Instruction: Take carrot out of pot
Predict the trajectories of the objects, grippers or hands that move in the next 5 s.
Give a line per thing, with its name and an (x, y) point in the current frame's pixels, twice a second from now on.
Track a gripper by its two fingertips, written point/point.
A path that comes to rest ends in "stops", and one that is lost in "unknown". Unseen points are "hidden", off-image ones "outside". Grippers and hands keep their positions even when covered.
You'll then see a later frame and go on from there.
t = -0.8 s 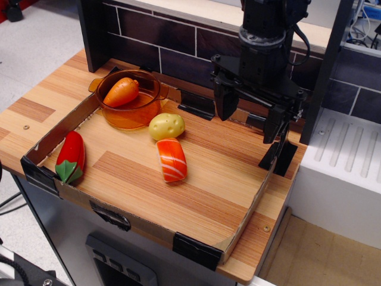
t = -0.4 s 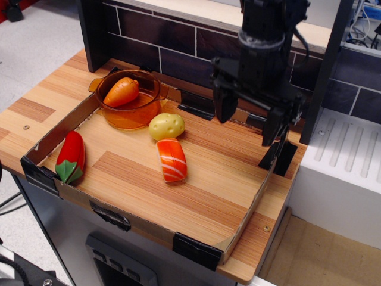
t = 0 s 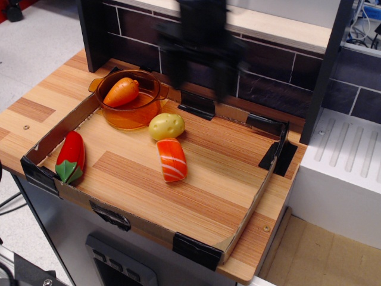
orange toy carrot: (121, 92) (121, 92) (121, 92) (122, 92) (125, 92) (126, 92) (127, 93) (127, 88) (123, 63) (139, 49) (206, 88)
black robot gripper: (177, 87)/(221, 101) (147, 79)/(187, 94) (117, 72)/(153, 87) (107, 72)/(141, 87) (111, 86)/(145, 100) (112, 94)/(145, 107) (112, 96)/(143, 108) (114, 92)/(140, 102) (112, 67)/(137, 76) (127, 55)/(155, 64) (192, 94)/(223, 105)

